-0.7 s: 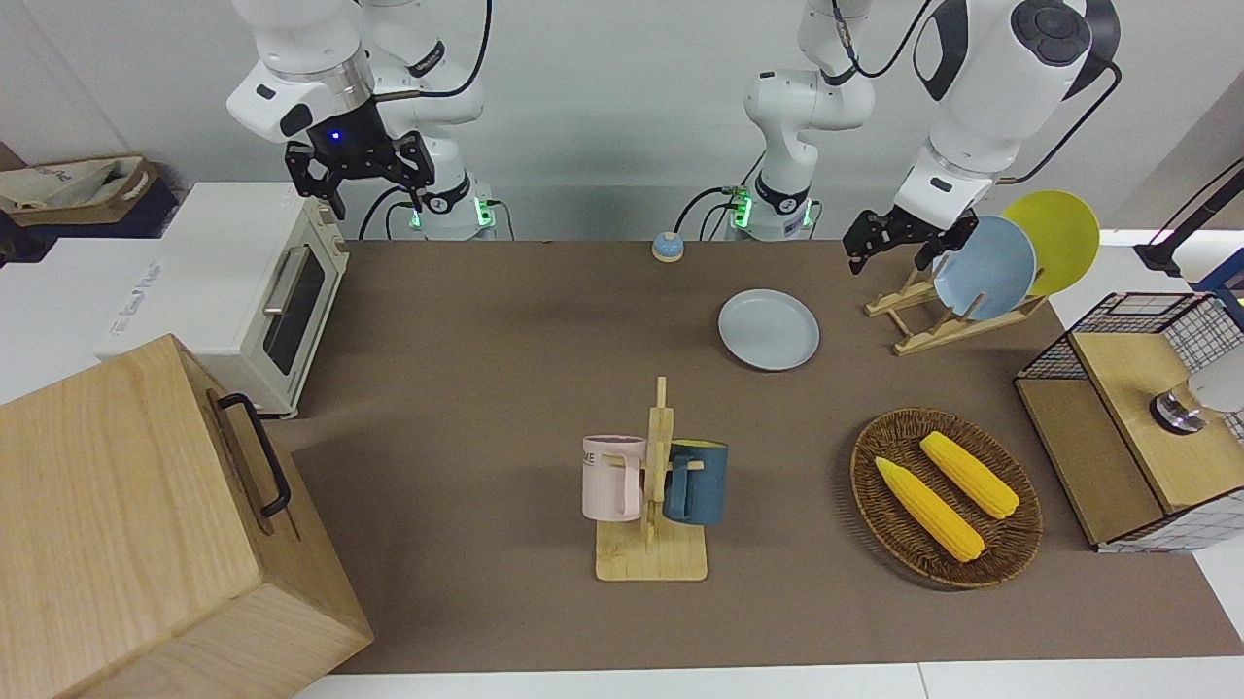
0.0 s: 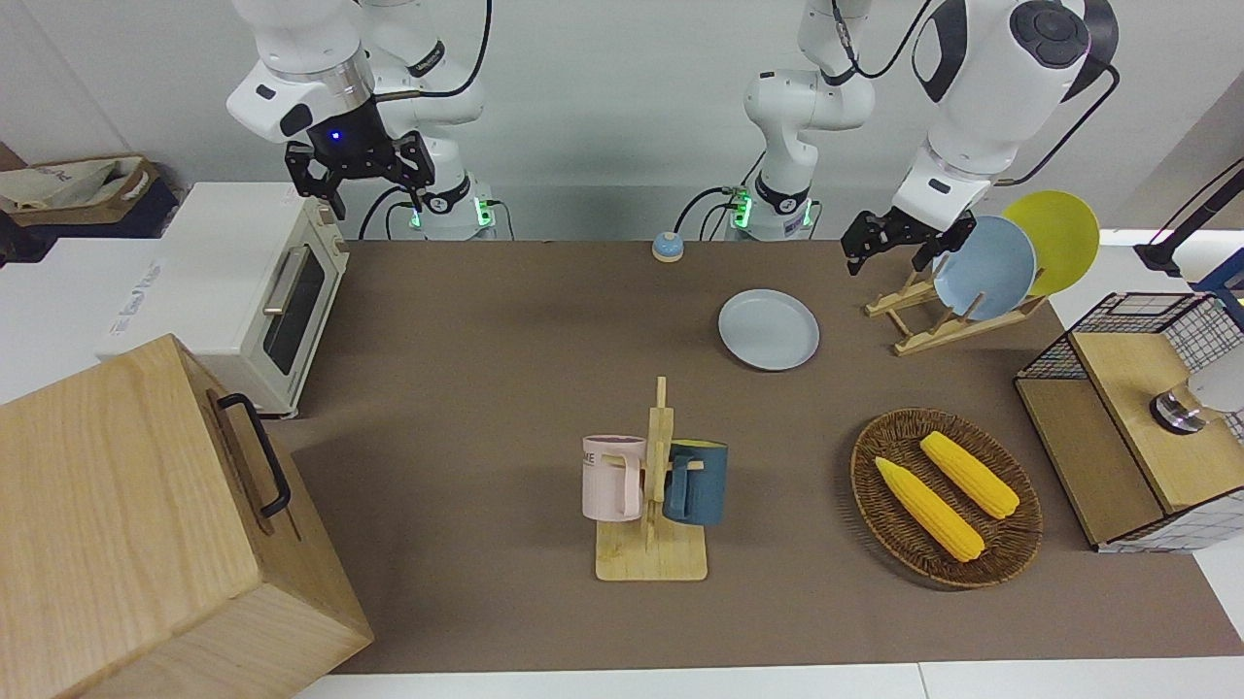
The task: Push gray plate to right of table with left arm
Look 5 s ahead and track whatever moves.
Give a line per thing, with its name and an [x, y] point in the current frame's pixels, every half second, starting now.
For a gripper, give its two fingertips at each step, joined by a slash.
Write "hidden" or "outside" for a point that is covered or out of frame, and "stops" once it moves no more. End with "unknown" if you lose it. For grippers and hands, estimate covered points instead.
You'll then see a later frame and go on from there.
gray plate: [768, 328] [768, 328] [768, 328] [768, 328] [768, 328] [768, 328] [761, 331] [760, 332] [747, 335] [698, 346] [642, 354]
robot's left gripper: [854, 270]/[914, 266] [848, 262]/[906, 259] [827, 260]/[878, 257] [803, 293]/[850, 290] [785, 316]/[829, 312] [790, 334]/[814, 330] [802, 333]/[806, 332] [803, 332]/[805, 332] [790, 332]/[793, 332] [734, 336]/[736, 336] [674, 339]/[675, 338]

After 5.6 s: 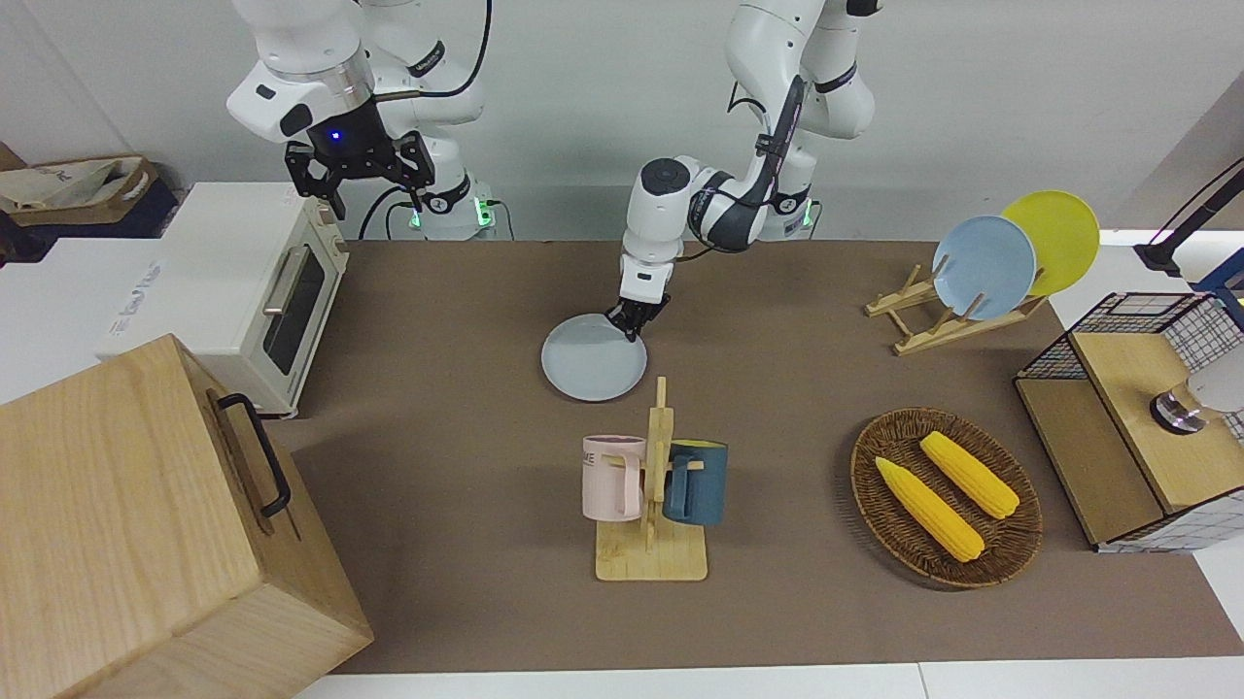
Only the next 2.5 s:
robot's left gripper: [632, 339]/[633, 338] [618, 341]/[629, 336] [603, 340]/[642, 321] [644, 325]/[690, 312] [739, 288]/[793, 281] [823, 267]/[880, 261]

